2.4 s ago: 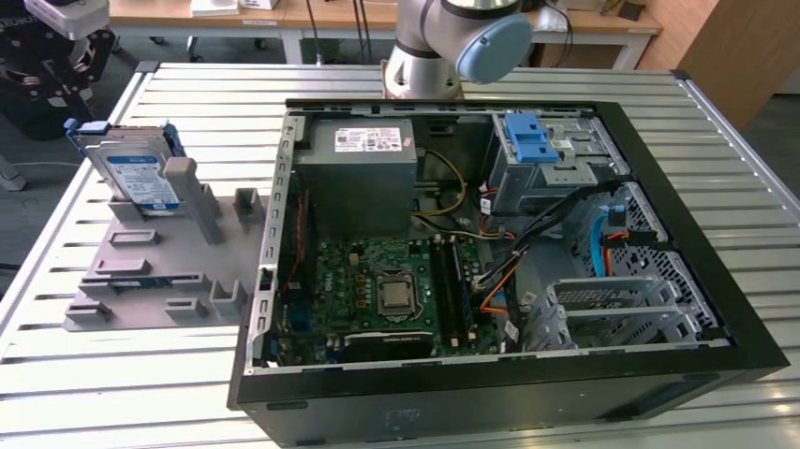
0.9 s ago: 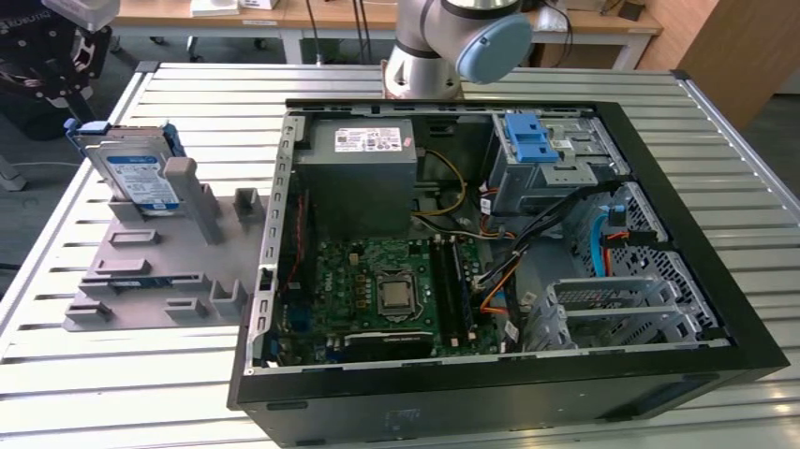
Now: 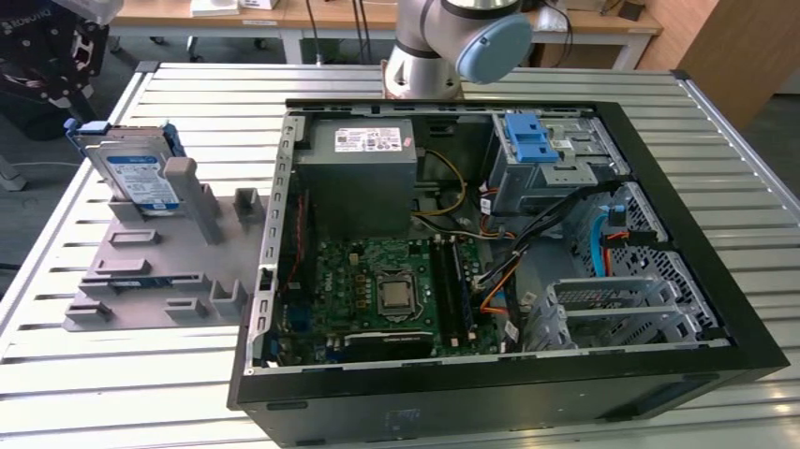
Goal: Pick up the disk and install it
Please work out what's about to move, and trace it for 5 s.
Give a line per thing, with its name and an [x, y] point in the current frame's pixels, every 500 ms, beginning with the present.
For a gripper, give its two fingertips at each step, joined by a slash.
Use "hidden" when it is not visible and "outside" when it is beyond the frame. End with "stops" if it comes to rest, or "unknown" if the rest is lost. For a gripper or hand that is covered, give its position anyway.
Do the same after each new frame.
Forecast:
gripper: [87, 118]/[87, 119] [88, 118]/[87, 119] [87, 119]/[87, 119] [87, 119]/[86, 119] [86, 119]/[86, 120] [86, 120]/[86, 120] [86, 121]/[86, 121] [88, 120]/[84, 124] [92, 114]/[79, 130] [95, 108]/[74, 134] [97, 104]/[72, 138]

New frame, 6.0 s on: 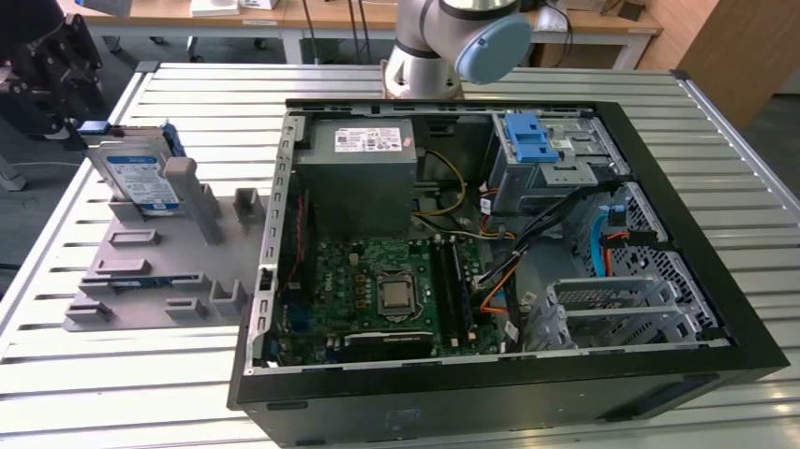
gripper: [100, 114]/[78, 148] [102, 119]/[81, 154] [106, 123]/[86, 157] [110, 127]/[90, 160] [109, 132]/[94, 158] [110, 131]/[95, 157] [111, 133]/[95, 159] [111, 135]/[95, 161] [111, 137]/[96, 162] stops

